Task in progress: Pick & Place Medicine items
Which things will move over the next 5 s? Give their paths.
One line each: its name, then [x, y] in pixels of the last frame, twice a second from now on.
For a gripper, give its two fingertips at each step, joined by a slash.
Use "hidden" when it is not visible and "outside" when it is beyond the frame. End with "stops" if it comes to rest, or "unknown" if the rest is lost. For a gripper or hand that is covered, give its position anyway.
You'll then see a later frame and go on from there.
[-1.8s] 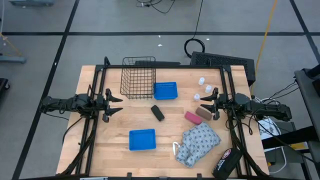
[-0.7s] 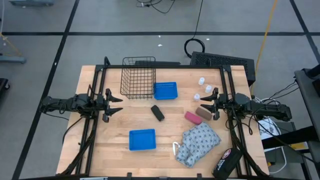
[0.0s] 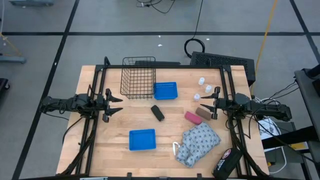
robot's right gripper: [199, 105]/[200, 100] [200, 104]/[201, 98] [207, 105]/[204, 101] [205, 106]/[201, 98] [196, 94]/[202, 87] [208, 93]/[216, 88] [206, 99]/[213, 95] [206, 94]/[214, 91] [206, 92]/[214, 88] [204, 91]/[212, 88] [204, 91]/[210, 88]

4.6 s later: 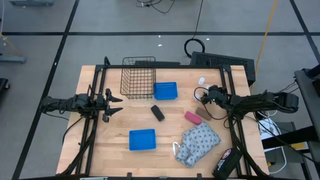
small white medicine bottle: [209, 89] [208, 89] [208, 89] [205, 88] [201, 89] [195, 91] [193, 99] [190, 106] [184, 109] stops
robot's left gripper: [124, 101]/[123, 108] [124, 101]/[123, 108] [124, 101]/[123, 108] [124, 101]/[123, 108] [124, 101]/[123, 108] [124, 101]/[123, 108] [123, 99]/[122, 107] [124, 93]/[124, 99] [148, 99]/[149, 106] [172, 104]/[173, 112] [180, 103]/[181, 111]
robot's right gripper: [204, 91]/[211, 88] [204, 91]/[210, 88] [205, 90]/[209, 89] [201, 90]/[205, 88] [196, 88]/[199, 85] [191, 94]/[192, 91] [190, 107]/[189, 103] [188, 111]/[187, 106] [180, 113]/[180, 109] stops

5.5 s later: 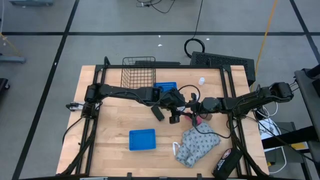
small white medicine bottle: [182, 109] [182, 109] [181, 108] [173, 111] [156, 125] [138, 138] [137, 137] [137, 138] [136, 138] stops
robot's left gripper: [183, 105]/[184, 112] [184, 106]/[185, 113] [183, 106]/[184, 111] [176, 105]/[177, 110] [147, 128]/[148, 133] [140, 135]/[140, 140] [139, 134]/[140, 139] [140, 135]/[140, 140] [140, 135]/[141, 141] [140, 134]/[141, 141] [140, 128]/[140, 135]

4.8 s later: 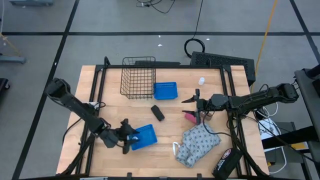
robot's left gripper: [141, 133]/[141, 141] [141, 119]/[142, 126] [146, 116]/[148, 122] [147, 117]/[149, 123] [146, 118]/[148, 124] [146, 121]/[147, 127] [146, 122]/[147, 128] [142, 110]/[144, 117] [134, 98]/[137, 104] [133, 95]/[136, 101] [132, 95]/[135, 101]
robot's right gripper: [182, 110]/[182, 102] [182, 110]/[182, 102] [182, 110]/[182, 103] [182, 110]/[182, 103] [182, 110]/[182, 103] [182, 110]/[182, 103] [182, 110]/[182, 103] [185, 105]/[186, 98] [199, 99]/[203, 93] [200, 102]/[204, 97] [195, 102]/[200, 96]

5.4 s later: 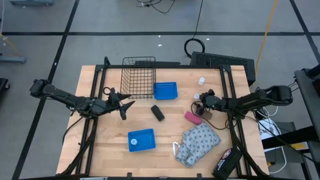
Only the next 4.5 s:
small white medicine bottle: [197, 98] [196, 98] [189, 100] [183, 104] [181, 110] [179, 112] stops
robot's left gripper: [132, 95]/[135, 101] [132, 95]/[135, 101] [135, 96]/[138, 101] [148, 99]/[151, 105] [171, 104]/[172, 116] [179, 106]/[179, 117] [179, 107]/[180, 118] [179, 109]/[179, 118] stops
robot's right gripper: [193, 102]/[197, 96] [192, 100]/[195, 97] [188, 97]/[190, 94] [179, 107]/[179, 103] [178, 114]/[178, 109] [177, 115]/[177, 111] [177, 116]/[177, 111] [177, 118]/[176, 114] stops

